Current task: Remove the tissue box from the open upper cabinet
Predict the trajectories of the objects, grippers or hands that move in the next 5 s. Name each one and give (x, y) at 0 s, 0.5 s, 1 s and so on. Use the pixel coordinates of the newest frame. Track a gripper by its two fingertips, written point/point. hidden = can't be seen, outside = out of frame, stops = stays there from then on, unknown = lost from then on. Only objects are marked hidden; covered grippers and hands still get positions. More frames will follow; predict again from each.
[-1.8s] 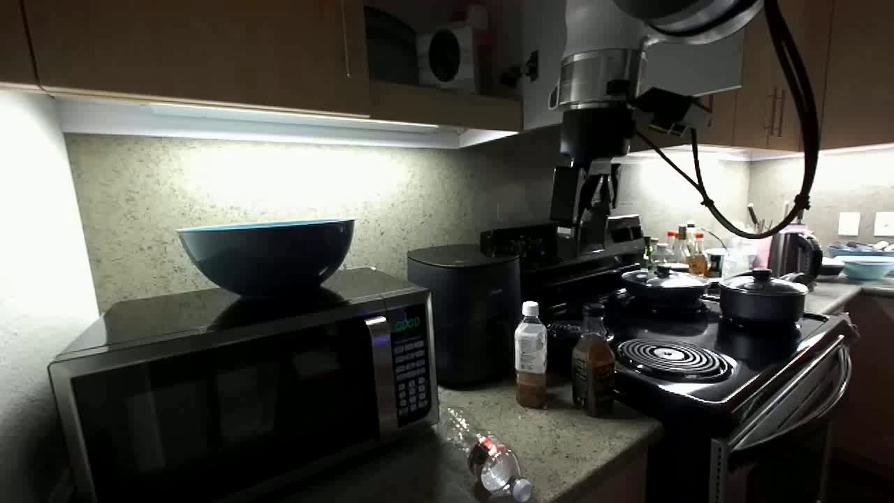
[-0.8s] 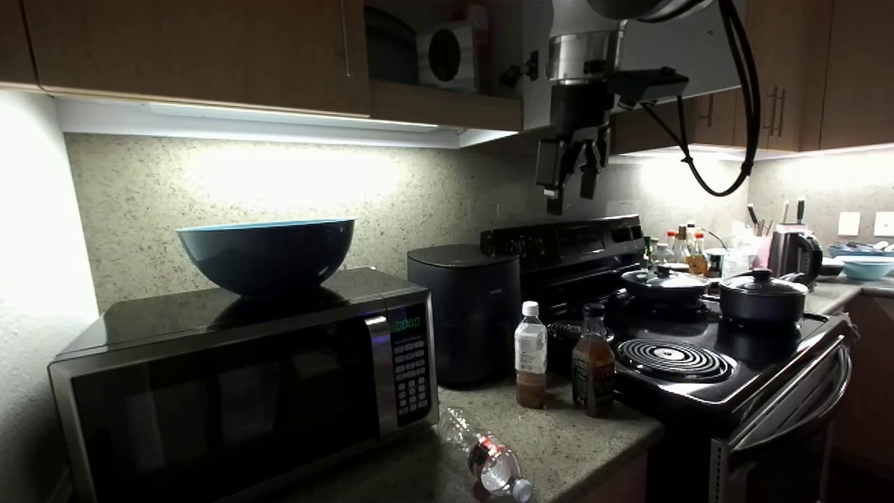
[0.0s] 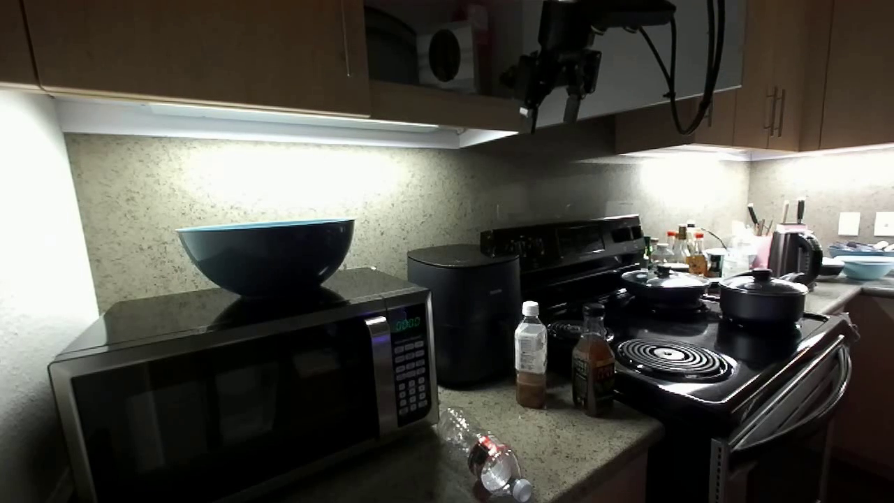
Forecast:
tissue box: (450, 60) (450, 60) (450, 60) (450, 60) (450, 60) (450, 60) (449, 59) (448, 58) (440, 41) (429, 11) (441, 2)
black robot gripper: (528, 130)/(570, 122) (507, 91)/(549, 86) (492, 56)/(535, 52) (474, 46)/(519, 46) (459, 46)/(504, 47) (452, 57)/(495, 60) (451, 65)/(488, 69) (453, 65)/(479, 68) (449, 45)/(463, 47) outside outside

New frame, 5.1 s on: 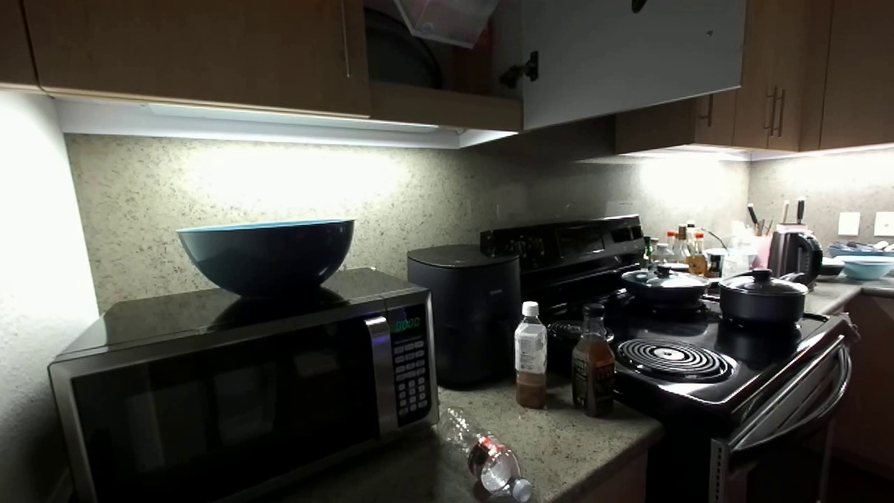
tissue box: (446, 1) (448, 9) (467, 36) (493, 70) (501, 99) (509, 129) (514, 161) (517, 196) (520, 231) (522, 265) (525, 293)
black robot gripper: outside outside outside (541, 36)/(549, 39) (543, 70)/(551, 73) (545, 103)/(554, 107) (547, 137)/(556, 141) (550, 170)/(558, 174) (552, 203)/(561, 207) (555, 238)/(563, 242) (559, 266)/(567, 270)

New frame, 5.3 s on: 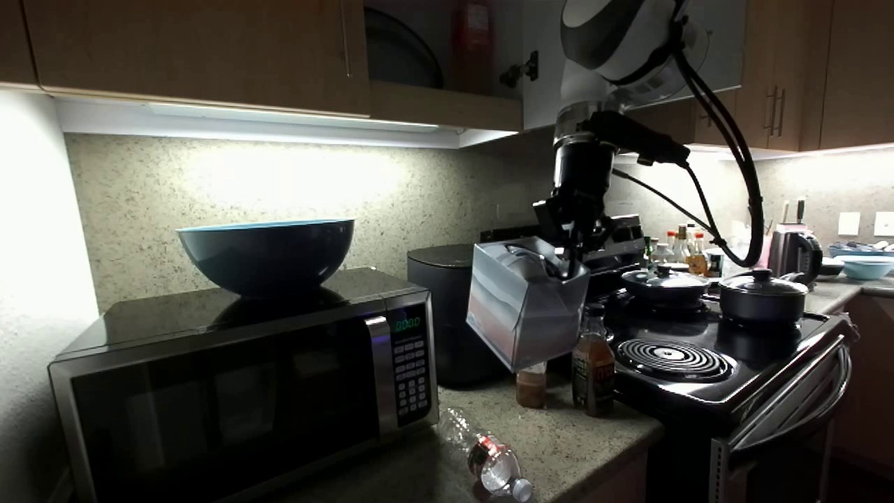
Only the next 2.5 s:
tissue box: (528, 302) (548, 372) (553, 405) (548, 410) (544, 413) (540, 416)
black robot gripper: (563, 274)/(571, 278) (579, 337)/(588, 340) (579, 369)/(588, 372) (570, 375)/(579, 377) (564, 379)/(578, 377) (559, 382)/(576, 377)

